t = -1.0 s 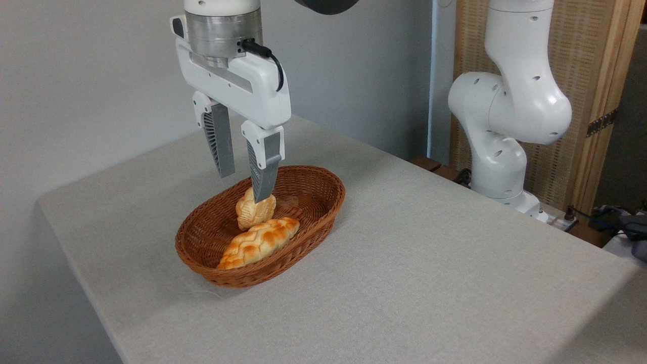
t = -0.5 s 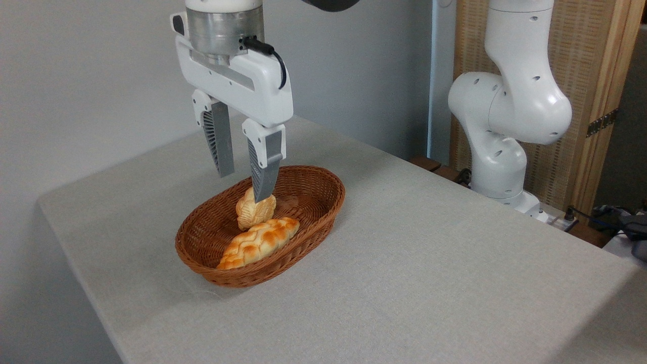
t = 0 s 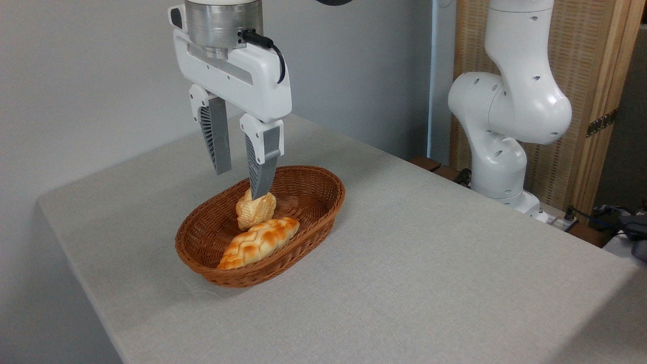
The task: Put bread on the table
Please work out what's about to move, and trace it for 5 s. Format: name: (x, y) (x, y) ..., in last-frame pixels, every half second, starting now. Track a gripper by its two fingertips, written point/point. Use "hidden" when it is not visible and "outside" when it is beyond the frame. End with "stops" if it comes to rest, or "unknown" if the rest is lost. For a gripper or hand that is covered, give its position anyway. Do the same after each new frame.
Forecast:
robot gripper: (223, 172)/(260, 196) (239, 167)/(270, 193) (239, 167)/(270, 193) (240, 167)/(270, 193) (240, 166)/(268, 193) (243, 165)/(267, 190) (242, 175)/(268, 197) (239, 182)/(269, 202) (242, 190)/(271, 208) (238, 196)/(266, 214) (239, 196)/(260, 211)

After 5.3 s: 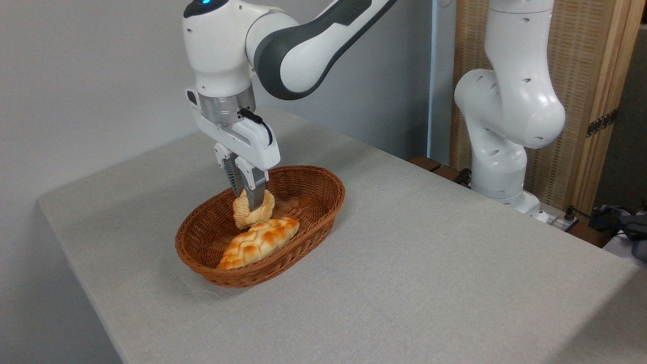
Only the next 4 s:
small pale bread pastry: (253, 207) (245, 207) (266, 233) (298, 260) (302, 282) stops
robot gripper: (241, 196)/(257, 208) (233, 193)/(250, 208) (252, 217)/(272, 234) (283, 244)/(304, 262) (286, 249)/(319, 274) (280, 245)/(318, 272) (250, 216)/(282, 242) (225, 184)/(251, 208) (223, 166)/(248, 188)

